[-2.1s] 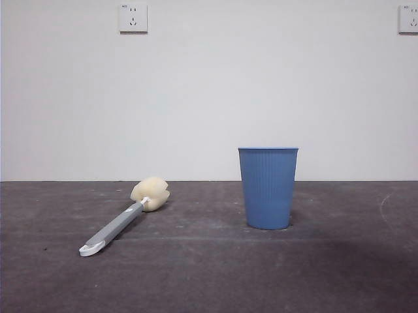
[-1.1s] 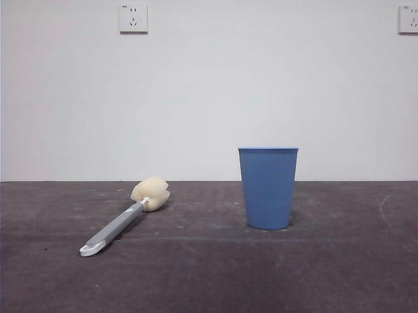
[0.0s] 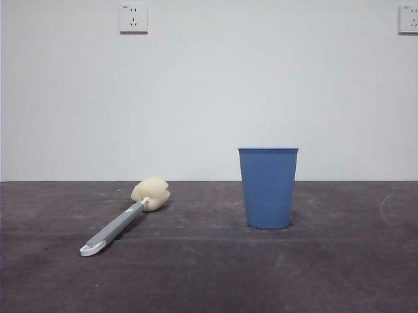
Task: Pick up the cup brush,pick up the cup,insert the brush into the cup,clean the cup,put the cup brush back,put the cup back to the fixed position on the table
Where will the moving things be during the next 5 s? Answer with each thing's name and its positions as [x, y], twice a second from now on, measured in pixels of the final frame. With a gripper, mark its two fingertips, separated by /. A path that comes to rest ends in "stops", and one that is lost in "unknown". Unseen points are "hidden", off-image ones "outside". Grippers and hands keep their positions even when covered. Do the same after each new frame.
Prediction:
cup brush with sponge head and grey handle: [127, 215] [127, 215] [127, 215] [127, 215] [129, 214] [142, 208] [153, 143] [109, 17] [65, 0] stops
left gripper: outside [1, 58]/[53, 39] [70, 199]/[140, 188] [68, 236]/[143, 233] [87, 245]/[120, 245] [99, 233]/[118, 236] [103, 157]/[122, 161] [78, 42]/[99, 42] outside outside outside
right gripper: outside outside outside outside outside outside outside outside [308, 125]/[355, 163] [274, 175]/[320, 194] [254, 194]/[298, 203]

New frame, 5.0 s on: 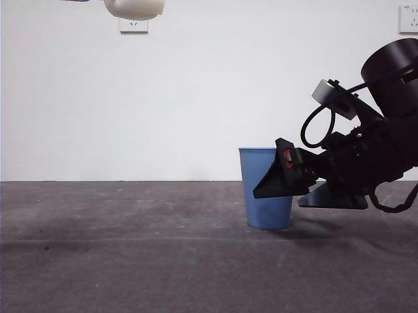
cup brush with sponge head and grey handle: [65, 0] [65, 0] [65, 4] [78, 27] [117, 71] [162, 103] [179, 117] [213, 145] [170, 138] [154, 109] [199, 132]
blue ribbed plastic cup: [268, 187] [268, 187] [269, 185] [287, 160] [330, 123] [369, 117] [356, 120] [307, 135] [301, 134] stops
left gripper: outside outside outside outside outside [7, 92]/[6, 100] [39, 111]/[36, 120] [111, 148]/[104, 156] [41, 145]/[34, 153] outside [95, 124]/[84, 132]
right gripper: [254, 194]/[298, 203] [242, 191]/[282, 197] [245, 186]/[279, 192] [266, 167]/[301, 169] [322, 140]/[348, 125] [389, 146]/[382, 108] [379, 152]/[356, 108] [330, 168]/[304, 121] [324, 168]/[299, 121] stops

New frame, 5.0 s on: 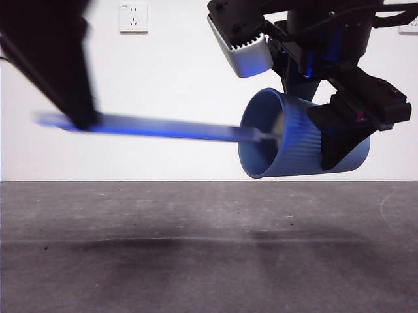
cup brush with sponge head and grey handle: [199, 132] [193, 147] [131, 117] [73, 59] [94, 56] [125, 161] [129, 209] [129, 218] stops
blue ribbed plastic cup: [302, 134] [300, 134] [301, 133] [293, 128] [293, 64] [313, 0] [326, 0] [325, 0] [307, 23] [285, 114] [282, 181]
left gripper: [95, 123]/[85, 130] [82, 151]/[75, 158] outside outside outside [78, 187]/[100, 184] [87, 238]/[112, 235] [86, 243]/[123, 232] [56, 177]/[113, 156] [0, 50]/[40, 31] [0, 36]/[19, 17]
right gripper: [325, 170]/[300, 121] [323, 170]/[299, 121] [320, 169]/[302, 119] [299, 163]/[304, 116] [276, 137]/[297, 104] outside outside outside outside [257, 126]/[304, 120] [258, 190]/[297, 185]

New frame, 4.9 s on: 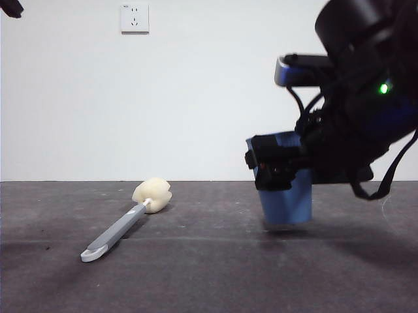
blue ribbed plastic cup: [282, 178] [283, 187] [286, 191] [291, 191] stops
left gripper: [0, 36]/[19, 17] [0, 37]/[18, 18] [0, 39]/[17, 20] [0, 42]/[15, 23] [0, 49]/[7, 30] outside outside outside outside outside outside
right gripper: [258, 188]/[297, 181] [259, 195]/[298, 194] [261, 200]/[306, 198] [268, 210]/[329, 207] outside outside outside outside outside outside outside

